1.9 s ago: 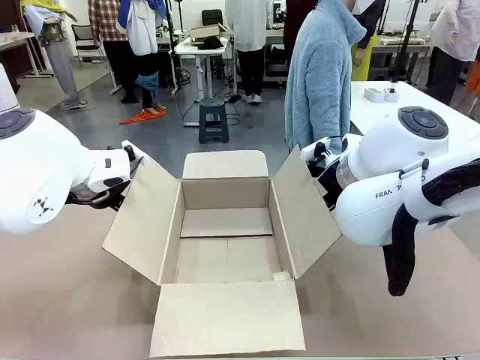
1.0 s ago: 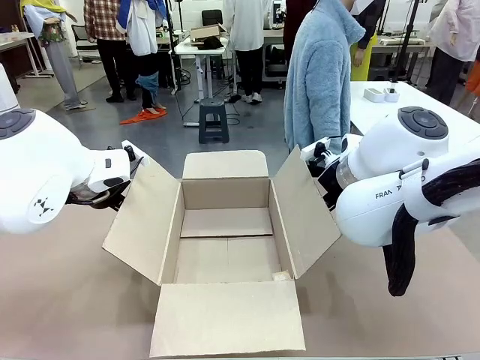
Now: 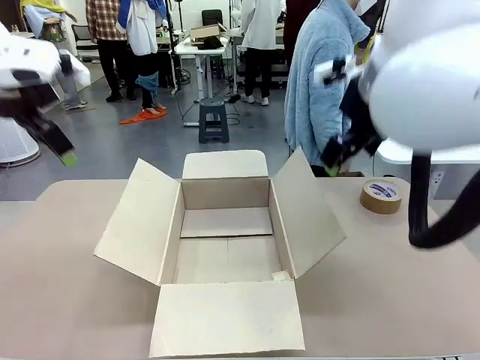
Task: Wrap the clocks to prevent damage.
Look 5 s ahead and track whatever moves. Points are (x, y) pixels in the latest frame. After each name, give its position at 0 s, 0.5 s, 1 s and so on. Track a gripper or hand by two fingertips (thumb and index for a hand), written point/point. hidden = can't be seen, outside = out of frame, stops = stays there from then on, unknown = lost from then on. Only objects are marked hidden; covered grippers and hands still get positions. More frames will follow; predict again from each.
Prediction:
small white clock: hidden (374, 95) (374, 95) (374, 95) (375, 95) (376, 96) (379, 95) (397, 107) (404, 115) stops
small white clock: hidden (391, 95) (391, 95) (391, 95) (406, 101) (419, 112) (420, 115) stops
hand on the left: outside (356, 132)/(353, 139) outside (398, 92)/(401, 94) (410, 97)/(416, 99) (416, 107)/(427, 109) (409, 107)/(413, 111) (394, 107)/(395, 113) (385, 110)/(385, 116) (389, 118)/(387, 126) (389, 131)/(387, 137)
hand on the right: outside outside outside (373, 90)/(379, 92) (373, 90)/(380, 91) outside (377, 92)/(385, 92) (391, 100)/(399, 99) (392, 111)/(398, 108) (374, 101)/(381, 100) outside
robot's left gripper: (72, 164)/(48, 143) (56, 119)/(33, 100) (56, 123)/(33, 104) (68, 122)/(72, 104) (62, 99)/(74, 92) (39, 89)/(56, 89) (32, 97)/(52, 95) (38, 97)/(54, 96) (45, 99)/(50, 99) (48, 101)/(52, 100) (51, 99)/(51, 99)
robot's right gripper: (367, 154)/(331, 173) (374, 96)/(331, 111) (373, 99)/(330, 114) (365, 83)/(350, 84) (385, 80)/(393, 78) (391, 96)/(401, 103) (402, 95)/(412, 105) (398, 99)/(406, 107) (398, 103)/(399, 105) stops

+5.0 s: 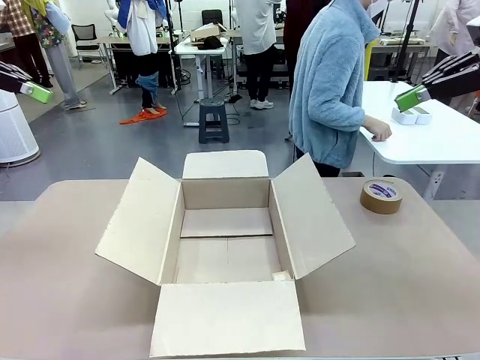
hand on the left: (389, 131)/(387, 137) (388, 128)/(392, 133) (380, 128)/(389, 136) outside (433, 106)/(438, 114) (434, 120)/(434, 131) outside outside outside outside outside
robot's left gripper: (51, 99)/(51, 99) (52, 100)/(52, 100) (91, 102)/(91, 102) (128, 151)/(128, 151) (130, 160)/(130, 160) (130, 158)/(130, 158) (133, 164)/(133, 164) (145, 197)/(145, 197) (139, 206)/(139, 206) (141, 222)/(141, 222) (151, 221)/(151, 221)
robot's right gripper: (399, 106)/(399, 106) (400, 105)/(401, 105) (327, 130)/(327, 130) (304, 154)/(303, 154) (309, 157)/(309, 157) (310, 156)/(310, 156) (310, 167)/(309, 167) (313, 197)/(313, 197) (323, 204)/(323, 204) (326, 215)/(326, 215) (324, 225)/(324, 225)

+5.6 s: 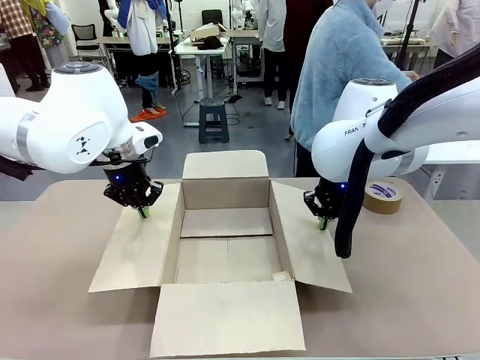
hand on the left: (413, 74)/(419, 79) (402, 70)/(405, 76) outside outside outside outside outside outside outside outside outside

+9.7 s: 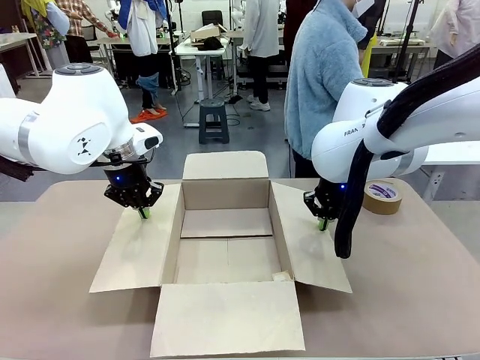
bubble-wrapped package: hidden hidden hidden hidden hidden hidden hidden (333, 126) (307, 124) (263, 121) (239, 139)
hand on the left: outside outside outside outside outside outside outside (324, 120)/(323, 128) (297, 115)/(295, 123) (253, 107)/(247, 113) (227, 120)/(220, 128)
hand on the right: outside outside outside outside outside outside outside (323, 114)/(335, 115) (306, 112)/(316, 116) (280, 110)/(284, 116) (260, 121)/(268, 128)

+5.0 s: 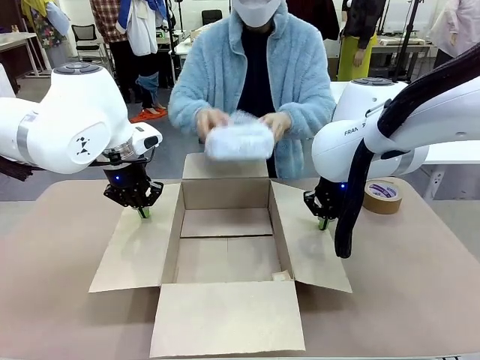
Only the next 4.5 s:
bubble-wrapped package: (239, 139) (235, 178) (230, 216) (228, 232) stops
hand on the left: (227, 120)/(220, 128) (216, 129)/(212, 138) (205, 138)/(204, 148) outside outside outside outside outside outside (186, 199)/(173, 219)
hand on the right: (260, 121)/(268, 128) (260, 132)/(267, 142) (259, 144)/(265, 155) (271, 163)/(276, 172) (283, 177)/(286, 184) (276, 175)/(279, 183) (267, 161)/(270, 172) (260, 136)/(265, 149) (237, 166)/(250, 181) (223, 185)/(240, 200)
robot's left gripper: (145, 215)/(145, 215) (145, 215)/(145, 215) (145, 215)/(145, 215) (145, 215)/(145, 215) (139, 190)/(139, 190) (82, 155)/(82, 155) (81, 156)/(81, 156) (57, 165)/(57, 165) (23, 167)/(23, 167) (29, 167)/(29, 167)
robot's right gripper: (323, 228)/(323, 228) (323, 228)/(323, 228) (323, 228)/(323, 228) (323, 228)/(323, 228) (320, 201)/(319, 201) (329, 136)/(329, 136) (328, 143)/(328, 143) (368, 148)/(367, 148) (376, 133)/(376, 133) (375, 134)/(375, 134)

